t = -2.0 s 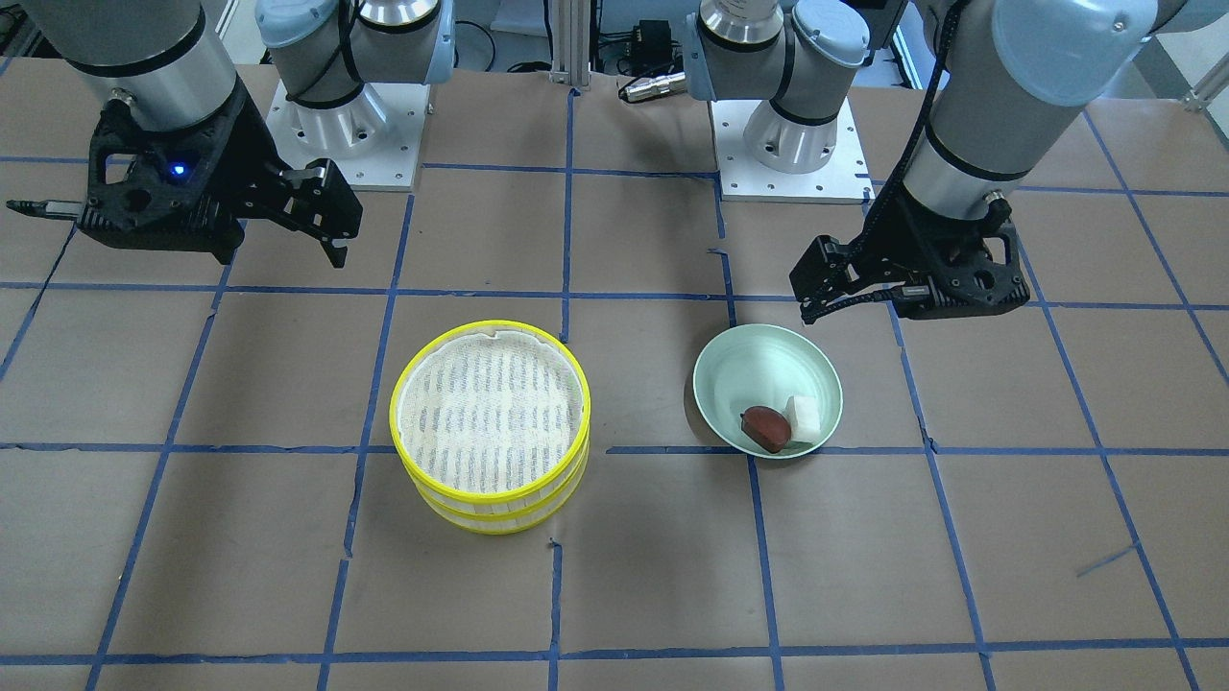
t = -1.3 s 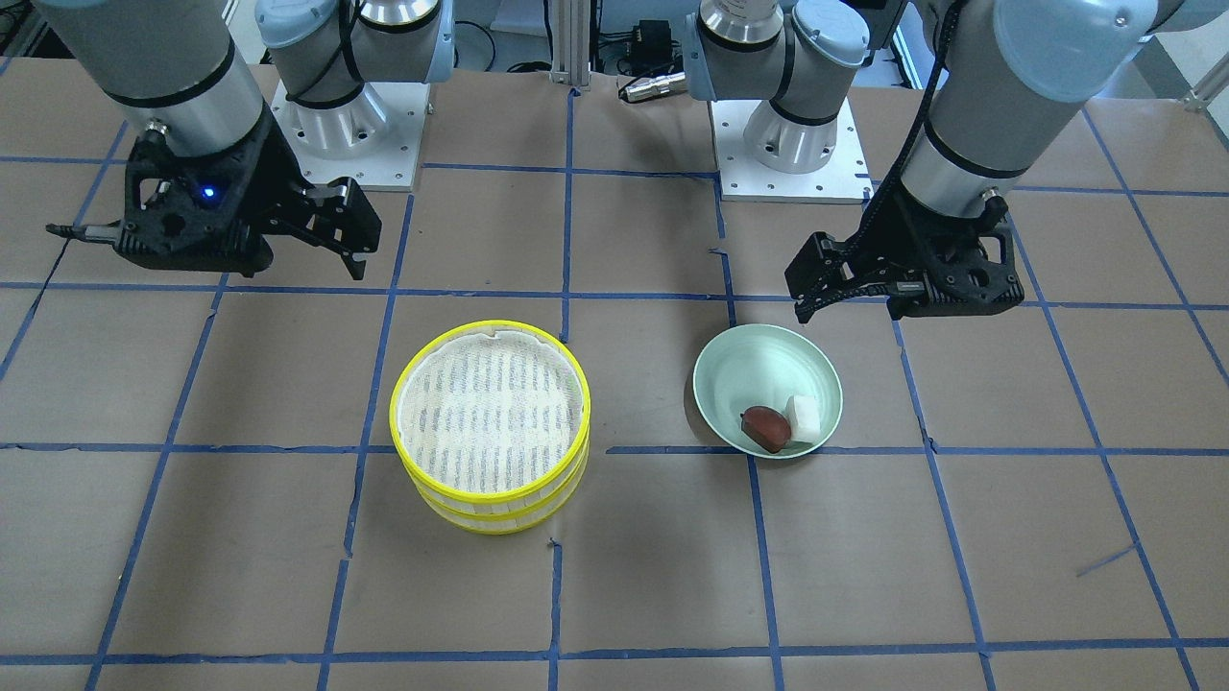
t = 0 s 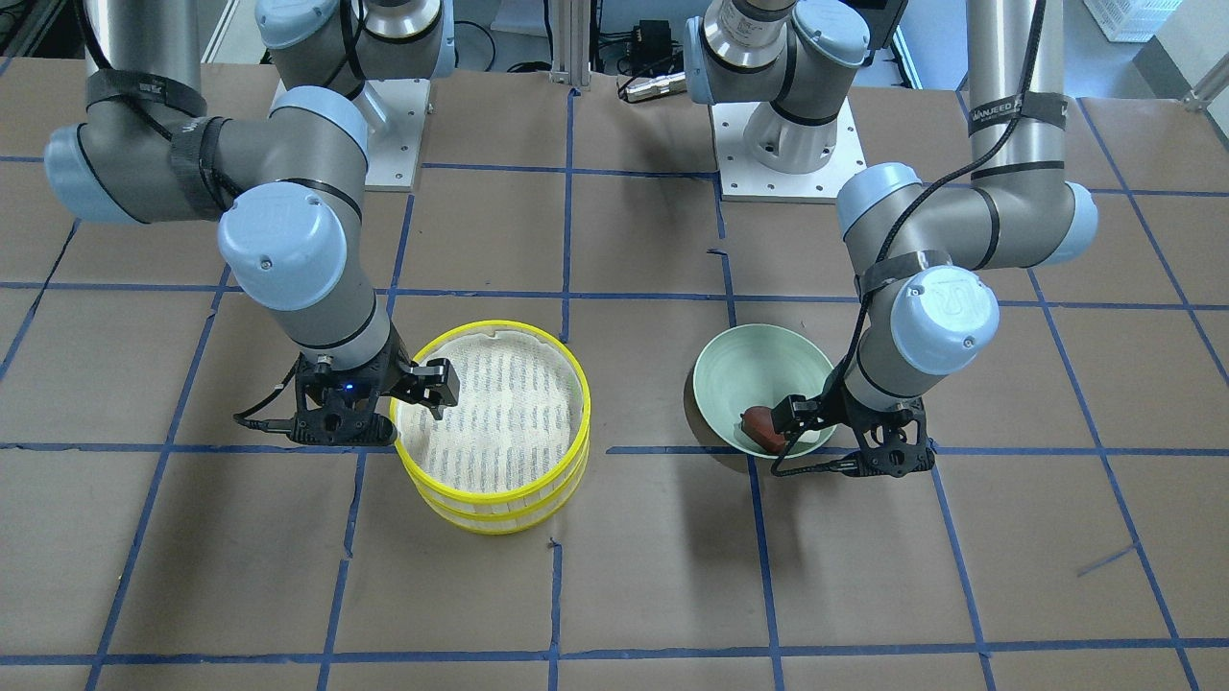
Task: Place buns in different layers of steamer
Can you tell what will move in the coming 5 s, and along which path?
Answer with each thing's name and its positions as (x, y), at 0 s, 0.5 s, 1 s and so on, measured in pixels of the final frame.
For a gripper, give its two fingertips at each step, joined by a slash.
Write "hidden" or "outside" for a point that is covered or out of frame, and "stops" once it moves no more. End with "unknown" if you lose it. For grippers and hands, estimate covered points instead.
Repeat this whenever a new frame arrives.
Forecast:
yellow-rimmed steamer layer: (492, 418) (475, 410) (459, 401) (425, 387) (277, 342) (191, 314) (189, 307) (189, 303) (191, 303) (194, 303) (289, 337)
white bun: (803, 417) hidden hidden hidden hidden hidden hidden hidden hidden (470, 468) hidden
robot's left gripper: (856, 422)/(788, 429) (853, 428)/(791, 435) (845, 426)/(795, 431) (843, 425)/(798, 430) (833, 426)/(805, 429) (819, 429)/(816, 429) (843, 417)/(840, 418) (782, 388)/(779, 388) (619, 416)/(616, 417) (557, 425)/(527, 435) (661, 447)/(585, 456)
robot's right gripper: (441, 409)/(369, 408) (424, 411)/(387, 410) (404, 404)/(397, 404) (330, 381)/(322, 381) (152, 348)/(143, 348) (59, 302)/(49, 302) (65, 301)/(55, 301) (71, 302)/(61, 302) (73, 302)/(63, 302) (76, 302)/(65, 302) (104, 306)/(95, 306)

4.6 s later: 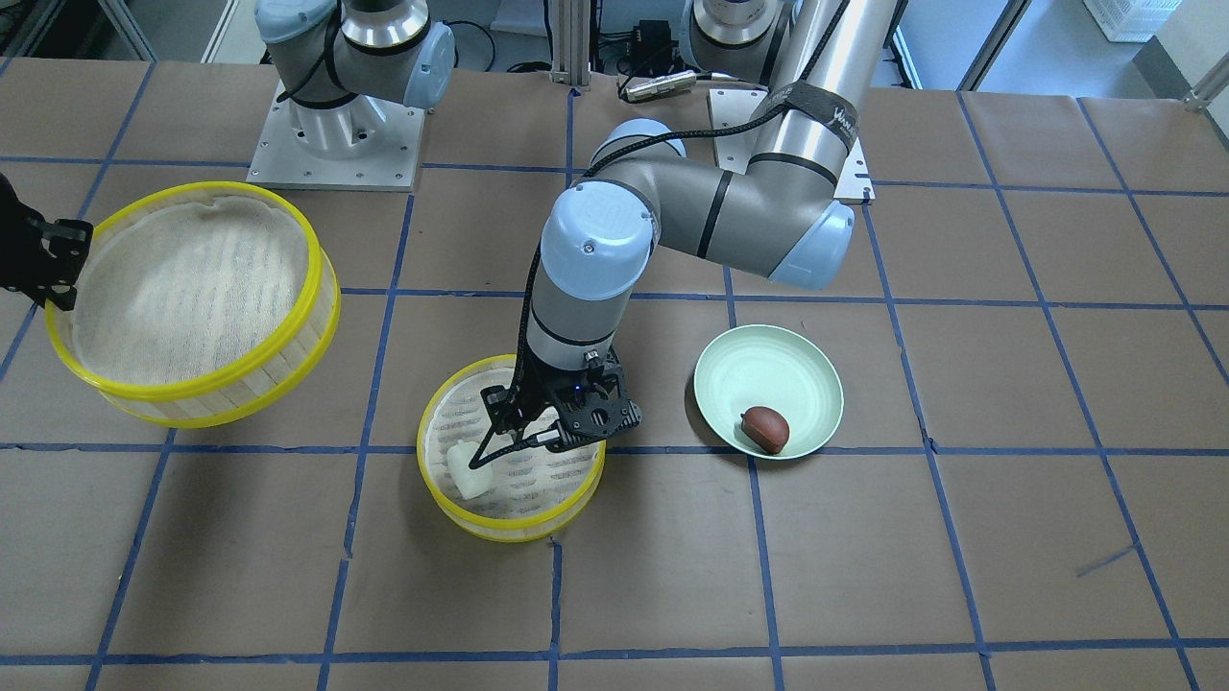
yellow-rimmed steamer layer: (194, 303) (305, 343) (416, 382) (485, 408) (498, 416) (509, 423) stops
brown bun: (764, 426) (764, 426) (764, 426) (764, 426) (764, 426) (765, 428) (773, 443) (744, 447) (666, 437) (587, 428) (533, 444)
robot's left gripper: (562, 424)/(523, 435) (685, 453)/(609, 461) (786, 436)/(716, 441) (798, 416)/(732, 422) (797, 411)/(735, 418) (782, 423)/(753, 426) (787, 441)/(776, 442) (770, 432)/(761, 432) (712, 428)/(705, 429) (598, 410)/(590, 410) (549, 423)/(512, 422)
robot's right gripper: (76, 302)/(66, 302) (119, 308)/(110, 308) (293, 350)/(284, 349) (402, 404)/(395, 403) (412, 409)/(405, 408) (415, 407)/(408, 406) (417, 405)/(410, 404) (434, 405)/(392, 400) (361, 390)/(272, 381) (258, 267)/(152, 259) (279, 252)/(173, 250)

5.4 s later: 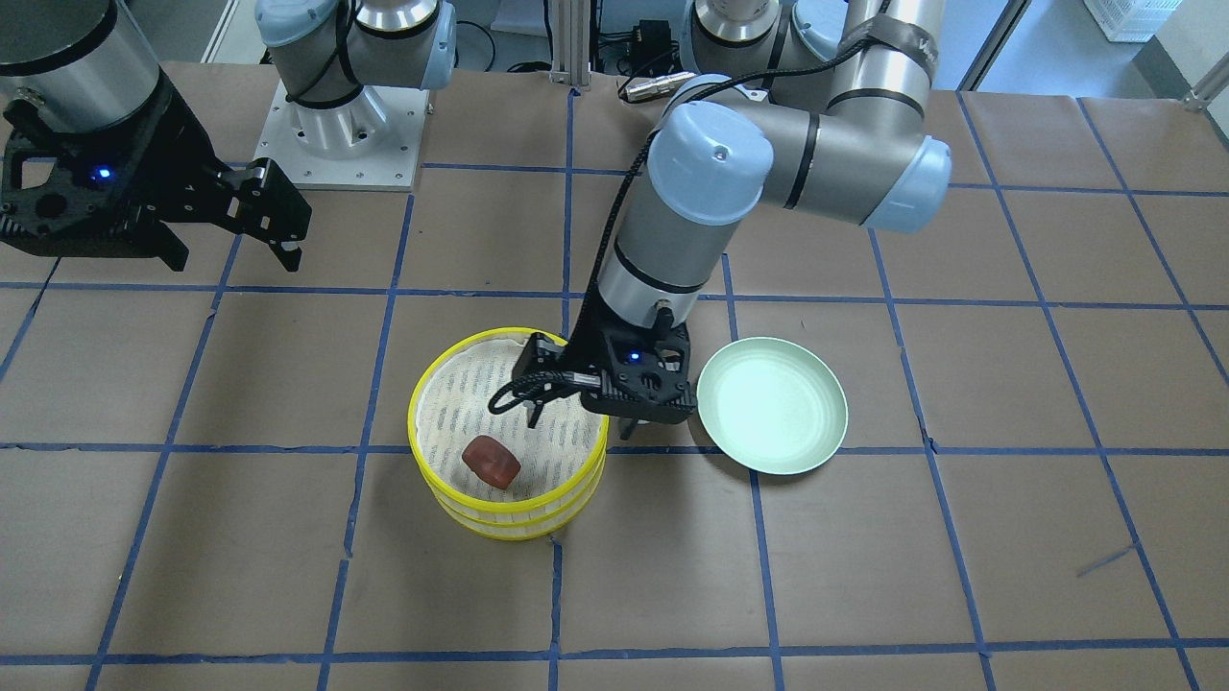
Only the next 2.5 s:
robot's left gripper: (623, 432)/(540, 422) (820, 386)/(736, 379) (898, 300)/(813, 301) (902, 286)/(817, 287) stops
robot's right gripper: (298, 266)/(195, 264) (372, 259)/(271, 258) (364, 280)/(266, 275) (344, 283)/(246, 277) stops

